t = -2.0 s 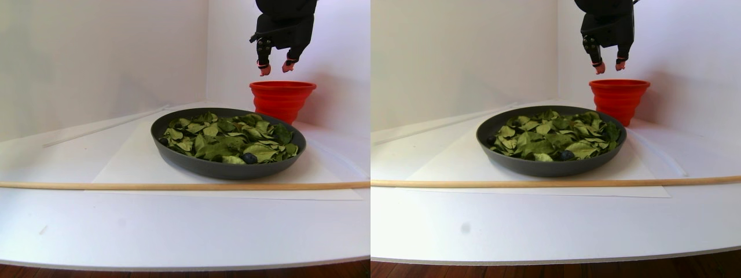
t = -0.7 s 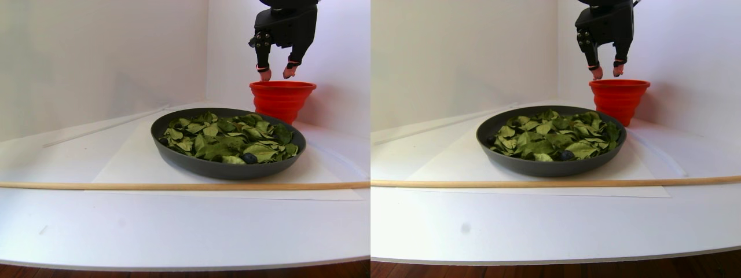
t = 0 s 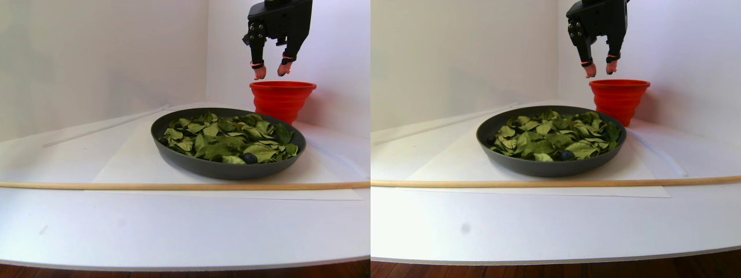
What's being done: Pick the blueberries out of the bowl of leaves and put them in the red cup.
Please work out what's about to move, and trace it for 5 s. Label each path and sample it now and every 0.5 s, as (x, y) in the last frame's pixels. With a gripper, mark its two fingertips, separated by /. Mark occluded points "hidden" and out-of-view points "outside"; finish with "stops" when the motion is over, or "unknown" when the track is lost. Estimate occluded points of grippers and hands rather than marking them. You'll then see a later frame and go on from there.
black gripper with pink fingertips: (258, 79)/(281, 74) (251, 81)/(274, 77) (244, 83)/(267, 80) (238, 88)/(262, 84) (232, 93)/(257, 90) (230, 100)/(258, 98) (232, 105)/(261, 102) (236, 111)/(267, 107) (237, 125)/(269, 121) (237, 141)/(271, 140) (238, 148)/(272, 148)

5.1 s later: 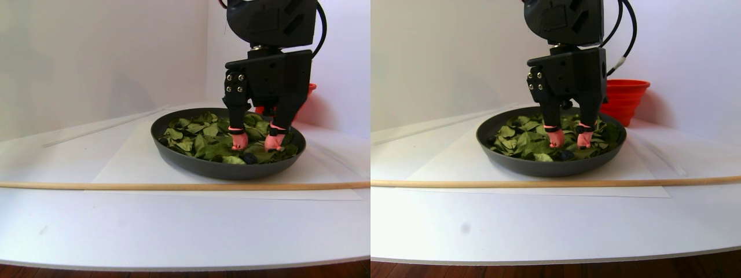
blueberry: (249, 159) (249, 159) (250, 160) (251, 161) (251, 161) (251, 161) (251, 156) (251, 145) (253, 132) (261, 119) (266, 102)
black gripper with pink fingertips: (239, 149)/(272, 149) (237, 153)/(270, 153) (235, 158)/(268, 160) (236, 160)/(267, 162) (237, 159)/(266, 161) (238, 159)/(265, 160) (239, 154)/(264, 155) (239, 144)/(263, 143) (240, 132)/(264, 130) (248, 120)/(272, 118) (254, 104)/(276, 101)

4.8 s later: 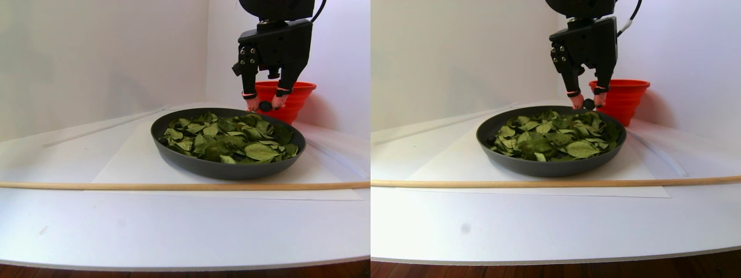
blueberry: (265, 107) (266, 96) (265, 84) (269, 71) (272, 67) (274, 69) (278, 69) hidden hidden hidden hidden
black gripper with pink fingertips: (254, 108)/(276, 105) (256, 97)/(277, 95) (256, 85)/(276, 83) (259, 73)/(278, 70) (262, 70)/(282, 66) (264, 72)/(283, 68) (267, 72)/(287, 69) (263, 73)/(288, 69) (264, 72)/(289, 69) (264, 70)/(289, 66) (265, 79)/(290, 75)

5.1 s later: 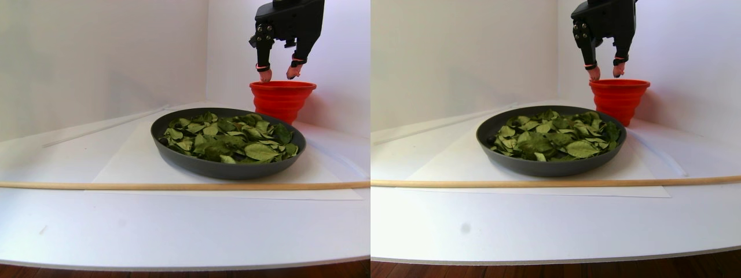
black gripper with pink fingertips: (265, 81)/(291, 78) (263, 80)/(289, 76) (263, 91)/(290, 88) (263, 101)/(290, 99) (263, 112)/(291, 110) (264, 122)/(292, 123) (264, 129)/(293, 131) (264, 133)/(292, 135) (263, 135)/(290, 139) stops

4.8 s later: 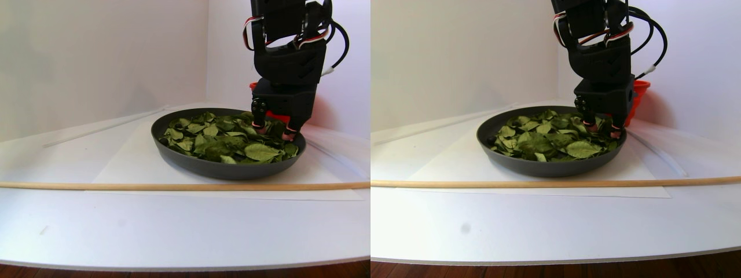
blueberry: hidden hidden hidden hidden hidden (270, 137) (269, 130) (269, 124) (268, 114) (267, 102) (266, 88)
black gripper with pink fingertips: (262, 136)/(288, 140) (259, 134)/(286, 140) (258, 133)/(284, 139) (258, 133)/(284, 139) (258, 133)/(284, 139) (258, 134)/(281, 140) (258, 129)/(281, 132) (258, 122)/(280, 123) (258, 114)/(278, 113) (257, 102)/(277, 101) (257, 89)/(276, 87)

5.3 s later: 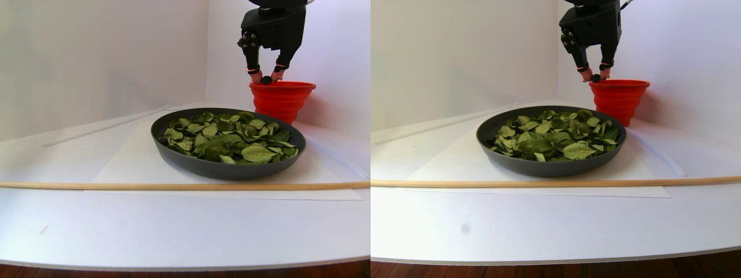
black gripper with pink fingertips: (257, 81)/(276, 79) (257, 78)/(277, 74) (261, 77)/(280, 74) (264, 77)/(283, 73) (267, 76)/(286, 73) (265, 75)/(285, 72) (260, 77)/(283, 73) (250, 76)/(272, 73) (234, 73)/(254, 71) (219, 85)/(237, 82) (206, 89)/(225, 87)

